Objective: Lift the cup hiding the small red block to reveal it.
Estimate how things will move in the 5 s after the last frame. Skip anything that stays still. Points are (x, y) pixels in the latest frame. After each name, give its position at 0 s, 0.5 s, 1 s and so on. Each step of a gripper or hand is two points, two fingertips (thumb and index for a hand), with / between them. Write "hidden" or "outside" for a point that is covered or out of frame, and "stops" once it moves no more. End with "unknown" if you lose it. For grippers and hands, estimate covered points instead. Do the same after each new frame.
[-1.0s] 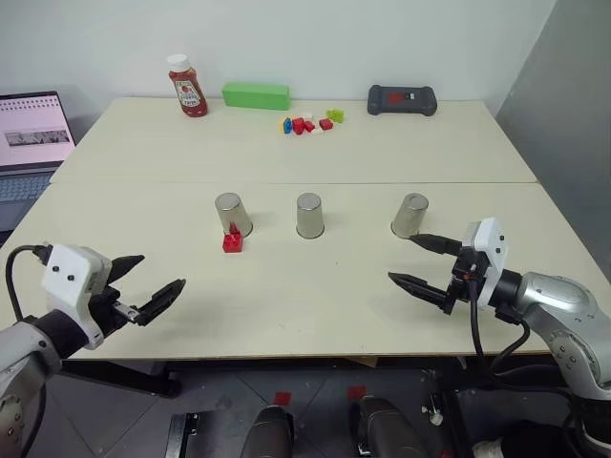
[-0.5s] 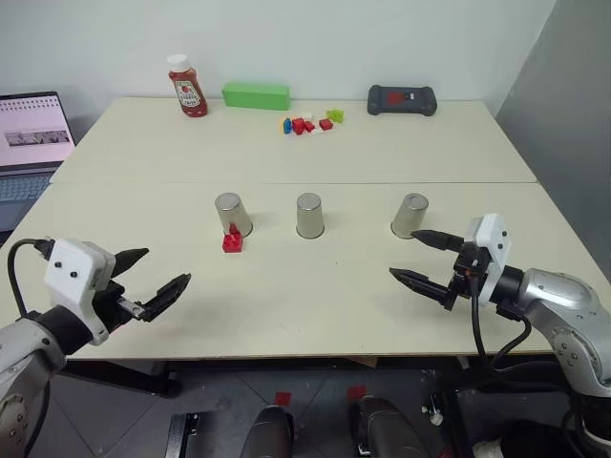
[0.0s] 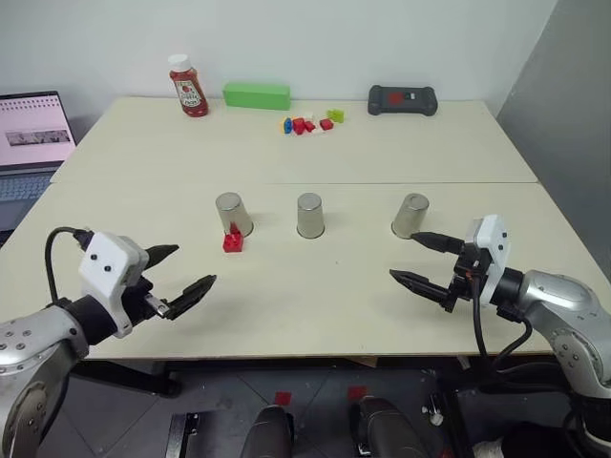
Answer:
steel cup: (233, 215) (233, 215) (233, 215) (233, 215) (229, 235) (229, 212) (277, 219) (306, 223) stops
steel cup: (309, 216) (309, 216) (309, 216) (309, 216) (309, 216) (306, 217) (256, 215) (226, 214) stops
left gripper: (180, 247)/(216, 276) (193, 250)/(225, 281) (182, 252)/(218, 281) (180, 255)/(216, 282) (179, 256)/(214, 283) (178, 255)/(213, 283) (182, 251)/(216, 279) (188, 246)/(221, 276) (193, 246)/(224, 277) (202, 247)/(232, 278) (215, 256)/(242, 288)
right gripper: (411, 236)/(390, 271) (418, 239)/(397, 274) (414, 232)/(393, 269) (411, 232)/(390, 269) (411, 232)/(390, 269) (411, 236)/(390, 272) (410, 235)/(389, 271) (396, 232)/(375, 267) (344, 219)/(321, 248) (321, 210)/(297, 232) (308, 206)/(285, 225)
hand on the left: outside outside outside (248, 196)/(204, 172) (241, 236)/(200, 229) (240, 211)/(205, 203) (296, 216)/(251, 205) (344, 170)/(290, 160) outside outside outside
hand on the right: outside outside outside outside (458, 95)/(442, 116) (304, 198)/(290, 214) (220, 178)/(222, 204) (197, 99)/(197, 132) outside outside outside

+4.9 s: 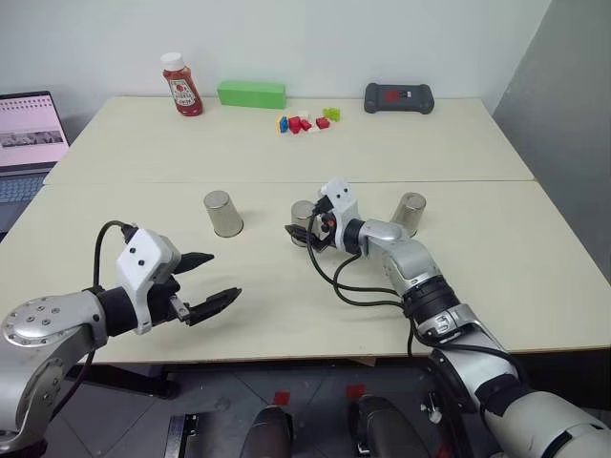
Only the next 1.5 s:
steel cup: (305, 223) (300, 221) (325, 220) (349, 219)
left gripper: (215, 257)/(242, 289) (218, 251)/(244, 283) (221, 247)/(247, 279) (224, 243)/(250, 276)
right gripper: (308, 206)/(284, 227) (305, 204)/(287, 216) (328, 203)/(309, 215) (351, 202)/(332, 214)

